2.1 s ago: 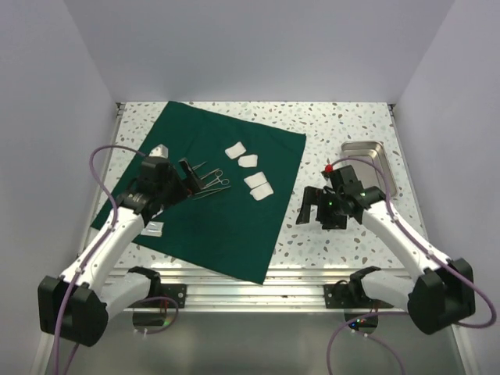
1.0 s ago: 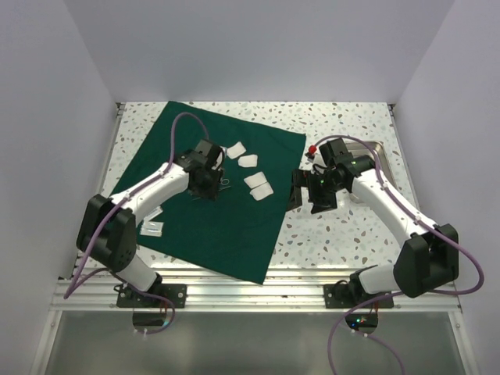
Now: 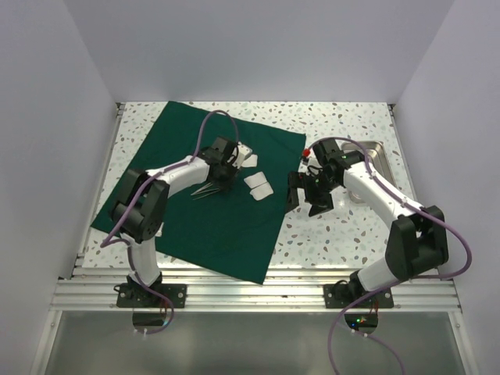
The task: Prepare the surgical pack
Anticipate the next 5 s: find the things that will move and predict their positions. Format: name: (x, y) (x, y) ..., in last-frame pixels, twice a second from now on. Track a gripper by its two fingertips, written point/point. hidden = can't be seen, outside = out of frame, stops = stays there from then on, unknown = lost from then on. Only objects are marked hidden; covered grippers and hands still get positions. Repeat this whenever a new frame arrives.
long steel tweezers: (212, 191) (212, 191) (211, 191) (218, 193) (237, 198) (254, 201) (261, 194) (264, 193) hidden hidden hidden
robot's left gripper: (224, 185)/(228, 188) (224, 186)/(228, 189) (222, 185)/(227, 189) (225, 188)/(225, 188) (240, 181)/(240, 181) (261, 186)/(261, 186) (266, 176)/(266, 176) (243, 169)/(253, 163) (204, 185)/(223, 183) (200, 191)/(219, 192) (203, 181)/(218, 184)
robot's right gripper: (285, 212)/(309, 215) (285, 212)/(308, 215) (283, 210)/(306, 213) (283, 210)/(306, 213) (272, 201)/(289, 205) (256, 195)/(264, 197) (257, 191)/(260, 193) (264, 191)/(264, 191) (355, 166)/(355, 166) (373, 174)/(373, 173) (368, 176)/(385, 174)

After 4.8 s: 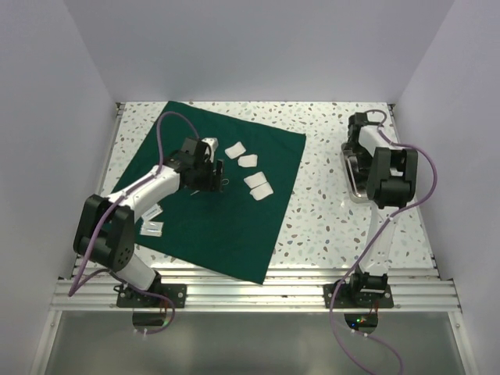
slim steel scalpel handle: hidden (204, 177) (204, 177) (203, 177) (207, 176) (226, 185) (249, 182) (302, 167) hidden (375, 172) hidden
robot's left gripper: (203, 187)/(221, 189) (203, 177)/(211, 180) (201, 171)/(210, 175) (209, 173)/(209, 173) (212, 160)/(212, 160) (233, 176)/(233, 176) (238, 170)/(238, 170) (217, 159)/(231, 157) (210, 182)/(226, 184) (206, 185)/(222, 189) (203, 183)/(214, 187)
robot's right gripper: (374, 176)/(385, 173) (343, 164)/(361, 166) (301, 190)/(317, 192) (298, 187)/(313, 189) (258, 181)/(271, 183) (228, 183)/(237, 186) (230, 182)/(231, 183) (294, 169)/(295, 169) (371, 170)/(371, 170) (369, 174)/(380, 174) (315, 170)/(327, 171)

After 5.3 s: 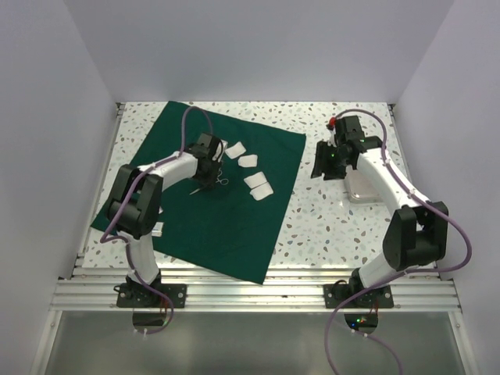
ring-handled steel forceps: (211, 183) (211, 184) (213, 184) (216, 185) (217, 186) (218, 187) (219, 187) (220, 191) (239, 183) (274, 170) (362, 157)
robot's left gripper: (201, 182)/(210, 185) (208, 184)/(209, 184) (209, 189)/(209, 189) (203, 193)/(209, 195) (207, 194)/(211, 195) (210, 195)/(211, 195) (214, 197)/(215, 197) (217, 201)/(218, 201) (218, 200)/(218, 200) (211, 183)/(222, 184) (208, 190)/(223, 190)
robot's right gripper: (313, 176)/(324, 178) (303, 175)/(314, 176) (264, 187)/(273, 189) (261, 187)/(270, 189) (260, 188)/(269, 190) (244, 188)/(255, 191) (227, 185)/(235, 190) (215, 188)/(222, 192) (217, 192)/(217, 192) (273, 167)/(274, 167) (365, 155)/(366, 155)

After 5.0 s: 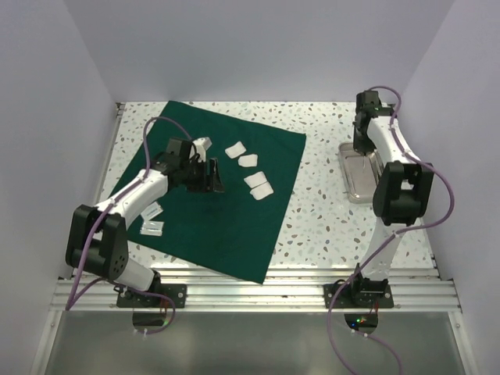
ring-handled steel forceps: (364, 157) (358, 166) (353, 171) stops
short steel tweezers: hidden hidden (195, 168) (194, 168) (197, 169) (224, 164) (233, 165) (263, 169) (326, 172) (364, 172) (362, 173)
robot's left gripper: (208, 189)/(223, 189) (206, 163)/(223, 163) (194, 159)/(208, 162) (195, 161)/(200, 163) (198, 162)/(198, 162) (228, 154)/(228, 154) (238, 161)/(238, 161) (230, 159)/(240, 154) (215, 169)/(229, 166) (222, 178)/(236, 177) (234, 181)/(246, 182)
robot's right gripper: (365, 155)/(366, 155) (354, 171)/(360, 171) (350, 162)/(364, 165) (321, 161)/(335, 164) (295, 164)/(310, 166) (233, 170)/(248, 174) (228, 175)/(235, 178) (239, 180)/(240, 180) (341, 171)/(342, 171) (363, 179)/(365, 179) (349, 168)/(368, 170)

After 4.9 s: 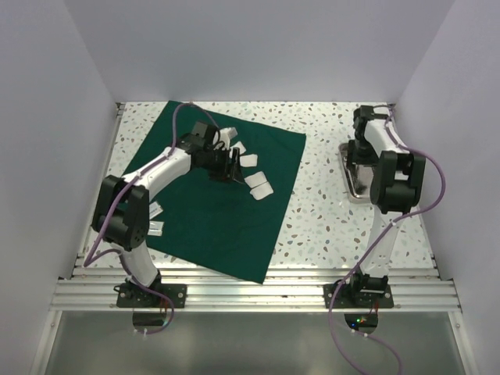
robot's left gripper: (231, 181)/(244, 182) (241, 182)/(251, 182) (231, 185)/(241, 184) (227, 187)/(238, 186) (226, 187)/(237, 186) (224, 188)/(235, 187) (224, 190)/(234, 189) (224, 190)/(234, 189) (222, 197)/(232, 196) stops
robot's right gripper: (356, 174)/(375, 175) (279, 175)/(295, 177) (264, 184)/(272, 185) (264, 185)/(271, 186) (265, 188)/(269, 188) (269, 189)/(270, 189) (264, 184)/(274, 183) (267, 192)/(276, 194) stops

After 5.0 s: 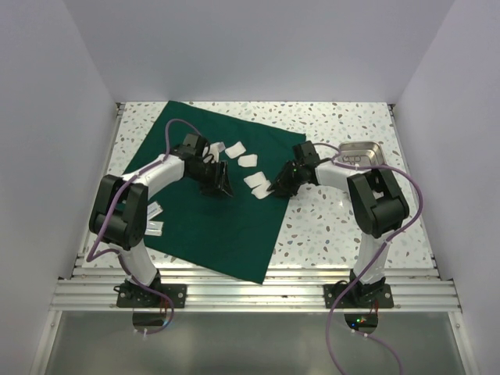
white gauze pad: (262, 190) (262, 189) (259, 177) (252, 168) (252, 176) (253, 179) (254, 180) (255, 180) (254, 180) (257, 176) (287, 156)
white gauze pad: (255, 180) (255, 180) (255, 180) (255, 180) (255, 180) (255, 180) (255, 180) (255, 180) (254, 180) (257, 177) (288, 157)
robot's right gripper: (268, 190)/(273, 194) (270, 192)/(270, 192) (265, 177)/(265, 177) (253, 161)/(253, 161) (257, 177)/(257, 177) (262, 183)/(262, 183) (260, 179)/(264, 185) (262, 180)/(266, 185) (259, 176)/(264, 181) (261, 177)/(261, 177) (286, 155)/(286, 155)

